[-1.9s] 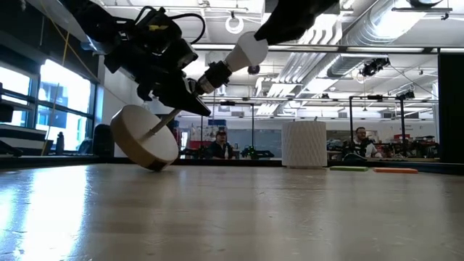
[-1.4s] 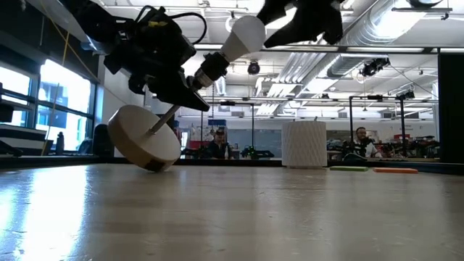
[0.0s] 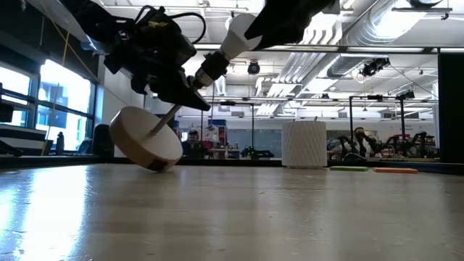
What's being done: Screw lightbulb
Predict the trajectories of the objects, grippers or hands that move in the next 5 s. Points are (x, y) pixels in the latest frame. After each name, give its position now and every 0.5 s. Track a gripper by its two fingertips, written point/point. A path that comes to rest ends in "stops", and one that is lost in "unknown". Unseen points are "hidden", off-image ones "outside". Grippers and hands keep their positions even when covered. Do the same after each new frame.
lamp with round wooden base: (162, 120) (160, 120) (158, 121) (157, 120) (157, 120) (156, 120) (155, 113) (155, 115) (156, 117) (159, 120) (201, 118)
white light bulb: (241, 37) (241, 44) (241, 49) (240, 47) (240, 48) (241, 49) (239, 32) (240, 18) (323, 62) (460, 144) hidden
robot's left gripper: (208, 110)/(208, 110) (208, 110)/(208, 110) (204, 115)/(204, 115) (206, 113)/(206, 112) (206, 113)/(206, 113) (206, 113)/(206, 113) (205, 105)/(204, 105) (205, 99)/(205, 99) (204, 105)/(203, 105) (208, 110)/(207, 110) (238, 76)/(238, 76)
robot's right gripper: (245, 37)/(251, 47) (250, 21)/(255, 33) (245, 39)/(248, 49) (255, 46)/(257, 53) (242, 44)/(252, 56) (240, 46)/(246, 54) (254, 42)/(234, 18) (253, 24)/outside (249, 3)/outside (348, 87)/(338, 81) (388, 68)/(392, 78)

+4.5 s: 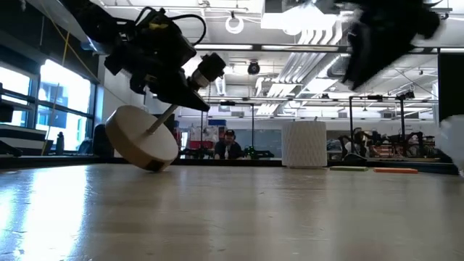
lamp with round wooden base: (159, 120) (201, 118) (220, 124) (220, 128) (218, 125) (216, 125) (215, 126) (204, 125) stops
white light bulb: (460, 144) hidden hidden hidden hidden hidden hidden hidden hidden (371, 135) (312, 120)
robot's left gripper: (208, 110)/(207, 110) (238, 76)/(238, 76) (246, 116)/(246, 115) (234, 107)/(235, 101) (231, 99)/(232, 97) (227, 100)/(228, 98) (223, 87)/(226, 87) (212, 87)/(215, 88) (212, 86)/(212, 83) (210, 85)/(208, 79) (208, 90)/(209, 83)
robot's right gripper: (348, 87)/(338, 81) (388, 68)/(392, 78) (410, 87)/(414, 95) outside outside outside outside outside outside (372, 145)/(371, 131) (313, 126)/(320, 115)

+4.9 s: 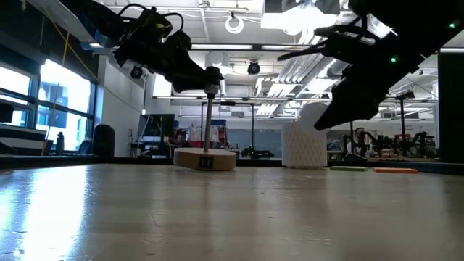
white light bulb: (316, 119) (297, 123) (286, 150) (285, 150) (285, 152) (285, 155) (303, 157) (315, 158) (306, 158) (291, 157) (291, 157)
robot's left gripper: (209, 87)/(209, 80) (194, 76)/(197, 69) (176, 81)/(181, 74) (181, 76)/(187, 67) (181, 75)/(187, 67) (181, 70)/(187, 61) (155, 29)/(152, 13) (140, 52)/(135, 36) (138, 59)/(132, 43) (136, 59)/(129, 43) (127, 109)/(121, 104)
robot's right gripper: (317, 127)/(324, 116) (301, 129)/(308, 118) (286, 163)/(291, 153) (287, 165)/(292, 157) (284, 143)/(292, 141) (291, 145)/(298, 145) (338, 70)/(331, 83) (371, 54)/(355, 74) (378, 44)/(358, 67) (379, 35)/(358, 56) (374, 67)/(357, 83)

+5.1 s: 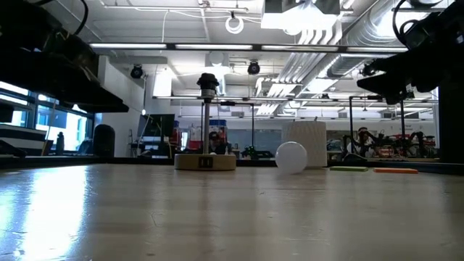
white light bulb: (291, 157) (307, 158) (308, 158) (295, 157) (288, 157) (301, 158) (304, 158) (300, 158) (298, 157) (299, 157) (305, 158)
robot's left gripper: (127, 109)/(121, 104) (127, 89)/(119, 80) (125, 60)/(116, 45) (125, 63)/(117, 49) (125, 67)/(116, 63) stops
robot's right gripper: (374, 67)/(357, 83) (377, 58)/(359, 76) (383, 46)/(362, 66) (382, 48)/(362, 66) stops

